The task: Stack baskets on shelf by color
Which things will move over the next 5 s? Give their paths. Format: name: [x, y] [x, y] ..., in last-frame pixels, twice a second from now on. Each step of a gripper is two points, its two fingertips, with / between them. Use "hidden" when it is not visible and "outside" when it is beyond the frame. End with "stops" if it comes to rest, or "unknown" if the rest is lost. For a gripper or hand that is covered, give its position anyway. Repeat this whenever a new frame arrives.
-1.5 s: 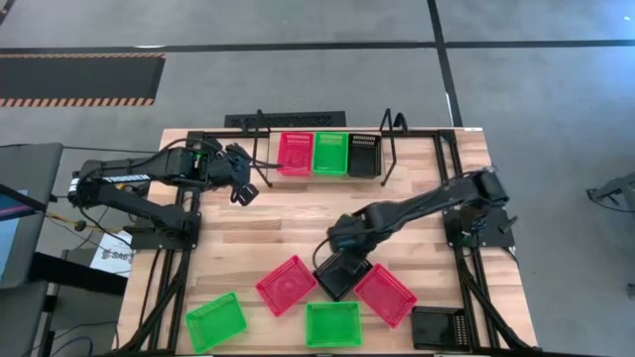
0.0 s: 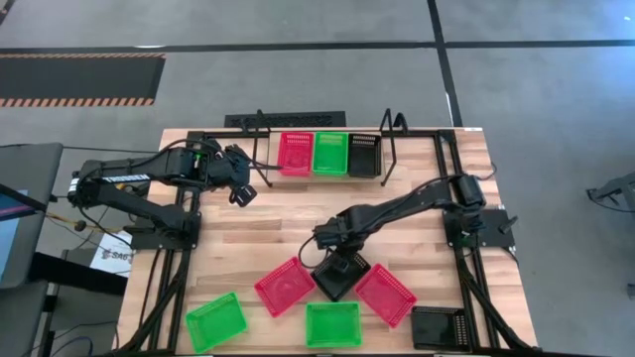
black plastic basket: [340, 274] [348, 231] [356, 188] [363, 145] [364, 140] [365, 143] [368, 148] [368, 156] stops
robot's right gripper: [347, 253]/[353, 244] [360, 252]/[361, 251] [360, 185]/[360, 185] [370, 126]/[370, 126] [366, 122]/[366, 121] [365, 126]/[365, 126] [372, 130]/[372, 130] [368, 138]/[368, 137] [369, 134]/[369, 133] [374, 137]/[374, 136] [378, 143]/[378, 143]

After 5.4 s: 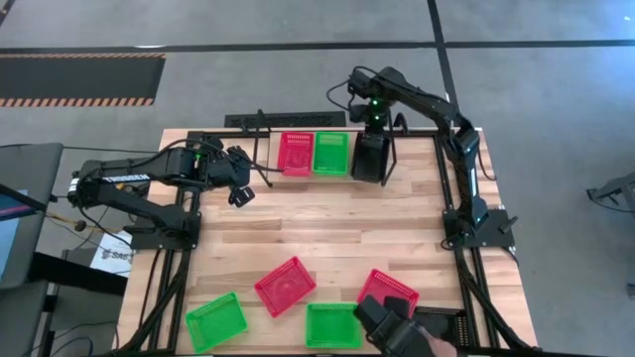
black plastic basket: [440, 328] [440, 328] [440, 328] [440, 328] [440, 328] [440, 328] [440, 328] [440, 328] [440, 328] [439, 330] [430, 337]
robot's right gripper: [373, 138]/[374, 135] [363, 138]/[364, 134] [364, 153]/[364, 153] [355, 149]/[355, 149] [365, 144]/[365, 144] [375, 176]/[375, 176] [418, 256]/[419, 255] [438, 306]/[445, 303] [448, 317]/[459, 311] [439, 319]/[448, 310] [434, 328]/[441, 319]

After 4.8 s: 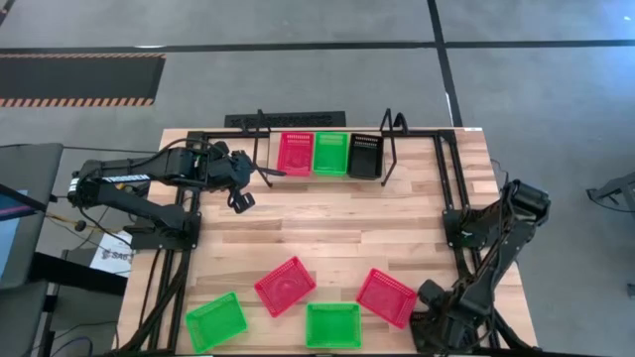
black plastic basket: [438, 332] [419, 344] [412, 349] [412, 349] [412, 349] [412, 350] [408, 347] [381, 307] [351, 241] [344, 166] [357, 154]
robot's right gripper: [436, 322]/[444, 313] [436, 325]/[441, 315] [437, 328]/[442, 318] [421, 335]/[425, 324] [419, 342]/[422, 330] [421, 345]/[424, 333] [418, 350]/[420, 341] [410, 352]/[410, 352] [361, 234]/[362, 233] [359, 160]/[360, 160] [372, 155]/[372, 155]

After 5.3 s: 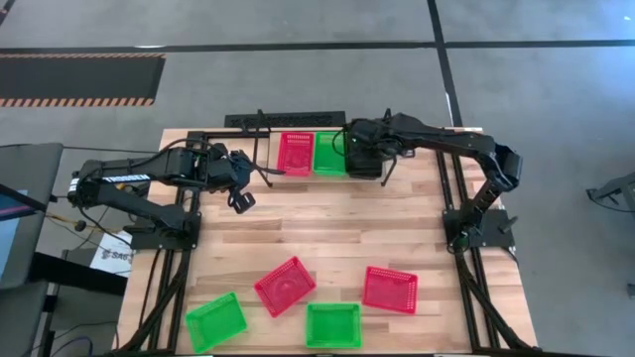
pink plastic basket: [285, 287] [285, 287] [285, 287] [285, 287] [285, 287] [285, 287] [285, 287] [285, 282] [289, 257] [293, 232] [295, 207]
robot's left gripper: [247, 178]/[247, 178] [247, 178]/[247, 178] [247, 178]/[247, 178] [247, 178]/[247, 178] [247, 178]/[247, 178] [248, 180]/[248, 180] [280, 226]/[280, 226] [280, 265]/[283, 271] [288, 259]/[289, 260] [303, 222]/[303, 222] [284, 168]/[284, 168]
robot's right gripper: [378, 152]/[378, 152] [377, 157]/[377, 157] [375, 161]/[382, 160] [371, 159]/[378, 158] [377, 170]/[377, 170] [365, 169]/[365, 169] [373, 175]/[373, 174] [373, 176]/[373, 175] [373, 175]/[373, 175] [388, 164]/[388, 164] [435, 133]/[435, 132]

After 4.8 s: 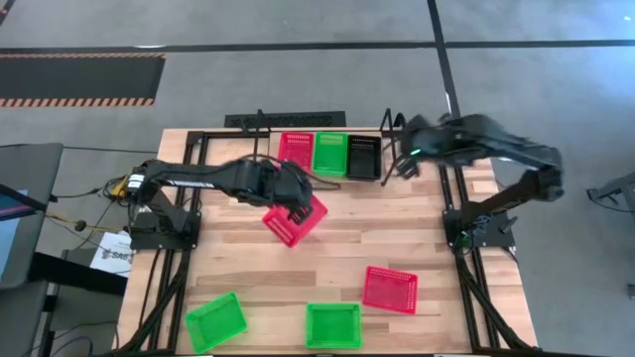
pink plastic basket: [295, 217] [296, 192] [298, 166] [299, 146] [295, 146] [292, 148] [293, 154] stops
robot's left gripper: [295, 191]/[295, 191] [290, 136]/[290, 136] [280, 121]/[280, 121] [286, 135]/[286, 135] [280, 132]/[280, 132] [281, 133]/[281, 133] [282, 137]/[282, 137] [287, 136]/[289, 136] [288, 120]/[294, 121] [296, 120]/[297, 120] [299, 129]/[299, 129]
robot's right gripper: [414, 142]/[414, 142] [462, 121]/[462, 121] [507, 117]/[507, 117] [512, 123]/[512, 123] [501, 128]/[501, 128] stops

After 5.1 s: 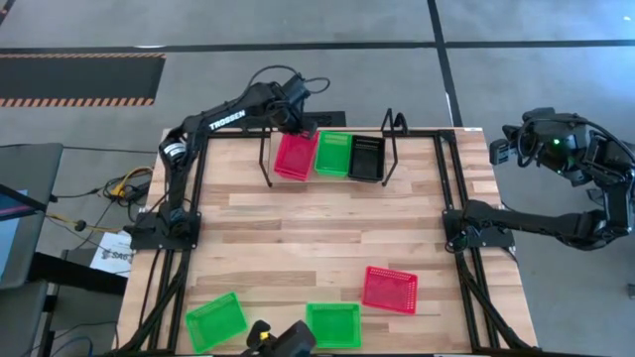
robot's left gripper: [298, 132]/[298, 132] [309, 122]/[309, 122] [299, 130]/[299, 130] [304, 119]/[304, 119] [306, 131]/[306, 131] [308, 117]/[308, 117] [302, 126]/[302, 126] [308, 135]/[308, 135] [296, 157]/[296, 157] [300, 161]/[300, 161] [311, 164]/[311, 164]

